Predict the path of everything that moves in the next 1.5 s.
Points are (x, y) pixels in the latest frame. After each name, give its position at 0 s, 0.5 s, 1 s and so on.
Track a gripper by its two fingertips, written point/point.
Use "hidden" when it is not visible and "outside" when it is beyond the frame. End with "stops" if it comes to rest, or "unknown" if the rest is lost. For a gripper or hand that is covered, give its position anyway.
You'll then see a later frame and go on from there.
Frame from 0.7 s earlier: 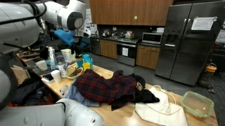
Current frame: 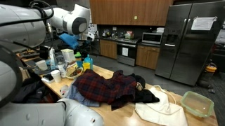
gripper: (82, 61)/(75, 55) (96, 69)/(92, 62) (101, 74)/(98, 66) (100, 72)/(97, 64)

